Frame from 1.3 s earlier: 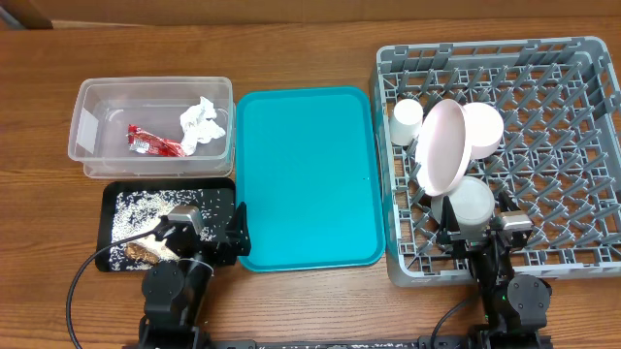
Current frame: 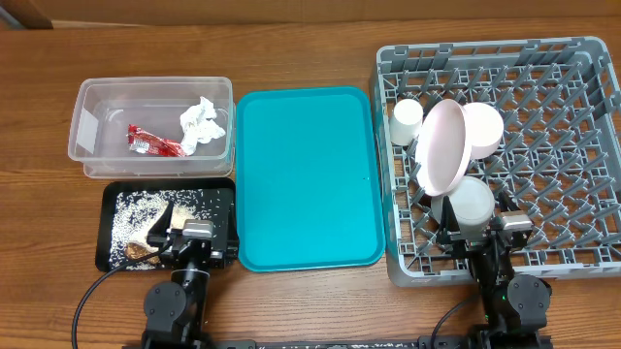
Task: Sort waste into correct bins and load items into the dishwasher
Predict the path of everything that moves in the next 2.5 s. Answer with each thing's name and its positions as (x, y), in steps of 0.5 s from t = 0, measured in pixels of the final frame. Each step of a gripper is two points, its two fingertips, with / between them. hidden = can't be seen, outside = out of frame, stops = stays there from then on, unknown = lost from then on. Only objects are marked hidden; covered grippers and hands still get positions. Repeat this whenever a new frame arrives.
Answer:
robot's left gripper: (175, 202)/(228, 208) (170, 205)/(223, 205) (158, 208)/(210, 202) stops

